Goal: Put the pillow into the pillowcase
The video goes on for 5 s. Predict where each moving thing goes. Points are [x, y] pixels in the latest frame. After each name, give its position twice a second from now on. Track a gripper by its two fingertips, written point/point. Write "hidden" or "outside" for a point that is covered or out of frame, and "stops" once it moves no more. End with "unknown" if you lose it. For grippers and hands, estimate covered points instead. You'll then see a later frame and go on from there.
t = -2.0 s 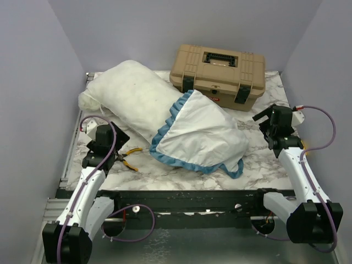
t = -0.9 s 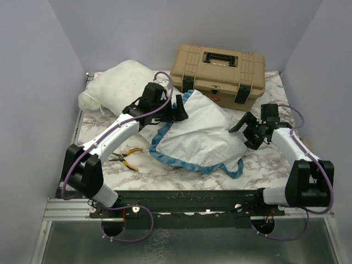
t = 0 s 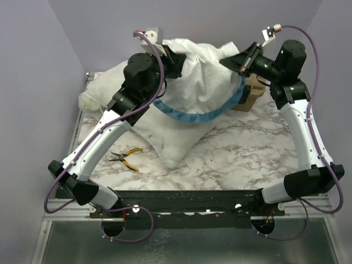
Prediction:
white pillowcase with blue trim: [199, 81] [184, 95] [175, 123] [171, 127] [168, 120] [170, 112] [172, 109] [173, 107] [174, 103] [175, 106] [176, 108]
robot's left gripper: [184, 54]/[184, 54] [143, 66]/[152, 64] [131, 108]/[150, 101] [126, 111]/[141, 104] [142, 108]/[142, 108] [161, 120]/[163, 119] [131, 119]/[148, 114] [145, 126]/[159, 124] [159, 123]/[159, 123] [173, 121]/[173, 121] [181, 122]/[181, 122]
robot's right gripper: [220, 62]/[220, 62] [199, 76]/[202, 78] [206, 102]/[219, 108] [203, 117]/[215, 123] [199, 97]/[199, 97] [189, 47]/[193, 50] [208, 102]/[220, 109] [191, 125]/[195, 129] [194, 114]/[202, 120] [199, 111]/[209, 118] [184, 89]/[184, 89]

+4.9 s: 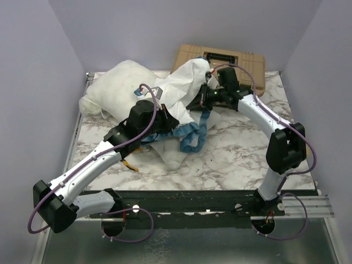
white pillowcase with blue trim: [176, 108] [176, 108] [176, 108] [177, 108] [177, 108] [171, 100] [169, 102] [172, 102] [173, 102] [175, 108] [178, 114]
robot's left gripper: [179, 122]/[179, 122] [200, 125]/[205, 127] [178, 86]/[200, 84] [164, 77]/[186, 74] [160, 100]/[175, 99] [168, 113]/[168, 113] [182, 120]/[188, 121] [148, 115]/[166, 114] [164, 126]/[169, 125] [173, 111]/[173, 111] [175, 114]/[175, 114]
robot's right gripper: [187, 108]/[187, 108] [180, 50]/[185, 52] [195, 85]/[209, 89] [200, 103]/[214, 107] [191, 118]/[202, 125] [178, 84]/[178, 84] [173, 71]/[179, 75] [202, 94]/[214, 99] [191, 93]/[197, 101] [161, 70]/[163, 75] [179, 83]/[189, 90]

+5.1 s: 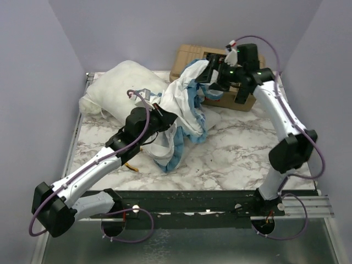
white pillowcase with blue trim: [178, 114] [180, 112] [181, 109] [180, 108] [186, 111] [187, 117] [187, 118] [187, 117] [174, 94] [88, 101] [108, 141]
robot's left gripper: [177, 115]/[177, 115] [196, 105]/[196, 105] [205, 82]/[205, 82] [199, 82]/[200, 82] [179, 81]/[196, 84] [200, 85]/[211, 98] [205, 101]/[213, 119] [210, 105]/[210, 105] [161, 52]/[161, 52] [35, 49]/[35, 49] [103, 74]/[103, 74]
robot's right gripper: [195, 81]/[208, 88] [215, 115]/[229, 121] [188, 122]/[197, 127] [197, 116]/[197, 116] [213, 129]/[213, 129] [214, 144]/[214, 144] [214, 145]/[214, 145] [213, 145]/[213, 145] [203, 129]/[217, 131] [200, 124]/[214, 127] [191, 132]/[202, 142]

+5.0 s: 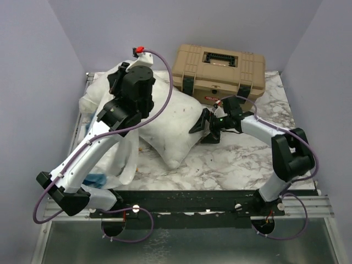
white pillow: [150, 111] [145, 109] [191, 123] [200, 129] [201, 130] [207, 134] [212, 138] [215, 140] [213, 140] [215, 133] [214, 123]
white pillowcase with blue trim: [110, 144] [133, 141] [122, 142] [121, 142] [121, 145] [119, 147] [116, 149] [111, 150] [109, 150] [110, 145] [108, 117]
robot's left gripper: [109, 76]/[109, 76] [118, 77]/[118, 77] [75, 79]/[75, 79] [73, 82]/[73, 82] [77, 92]/[77, 92] [78, 93]/[78, 93] [68, 88]/[68, 88] [58, 90]/[58, 90] [59, 93]/[59, 93] [68, 85]/[68, 85] [64, 34]/[64, 34]
robot's right gripper: [190, 132]/[200, 142] [190, 124]/[190, 124] [242, 118]/[254, 124] [203, 100]/[217, 100] [172, 121]/[185, 116] [200, 133]/[200, 133] [199, 131]/[216, 124] [180, 100]/[196, 97] [180, 109]/[181, 109] [192, 97]/[192, 97] [205, 78]/[205, 78]

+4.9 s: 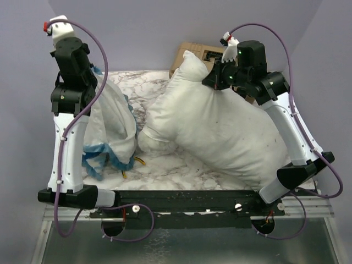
white pillow: [215, 124] [212, 118] [209, 117] [206, 115] [204, 113] [197, 117] [194, 111] [195, 107] [194, 122] [195, 128] [197, 130]
white pillowcase with blue trim: [108, 125] [110, 93] [116, 112] [118, 120] [120, 122] [118, 125] [122, 122] [129, 123] [123, 137] [121, 140] [121, 140]
robot's left gripper: [70, 55]/[70, 55] [82, 46]/[82, 46] [109, 91]/[109, 91] [111, 90]/[111, 90] [116, 89]/[116, 89] [122, 86]/[122, 86] [126, 84]/[126, 84] [141, 84]/[141, 84] [129, 99]/[129, 99] [126, 94]/[126, 94] [132, 85]/[132, 85]
robot's right gripper: [204, 81]/[204, 81] [205, 71]/[205, 71] [203, 73]/[203, 73] [192, 71]/[192, 71] [196, 62]/[196, 62] [170, 76]/[170, 76] [183, 63]/[183, 63] [177, 65]/[177, 65] [165, 100]/[165, 100] [162, 99]/[162, 99] [168, 117]/[168, 117]

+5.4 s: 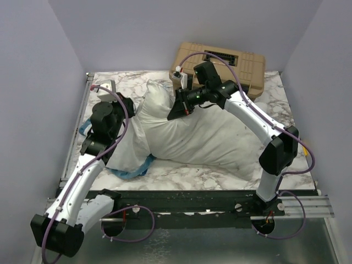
robot's left gripper: [132, 98]/[133, 97] [115, 119]/[135, 118] [112, 127]/[130, 125] [112, 122]/[130, 121] [112, 122]/[130, 121] [112, 122]/[130, 121] [112, 122]/[130, 121] [112, 122]/[130, 121] [112, 122]/[130, 121] [112, 122]/[130, 121] [109, 111]/[127, 108]
robot's right gripper: [168, 119]/[168, 119] [172, 121]/[172, 121] [172, 120]/[172, 120] [172, 120]/[172, 120] [171, 119]/[171, 119] [173, 119]/[173, 119] [174, 120]/[174, 120] [174, 120]/[174, 120] [175, 121]/[175, 121] [175, 121]/[175, 121] [173, 118]/[173, 118]

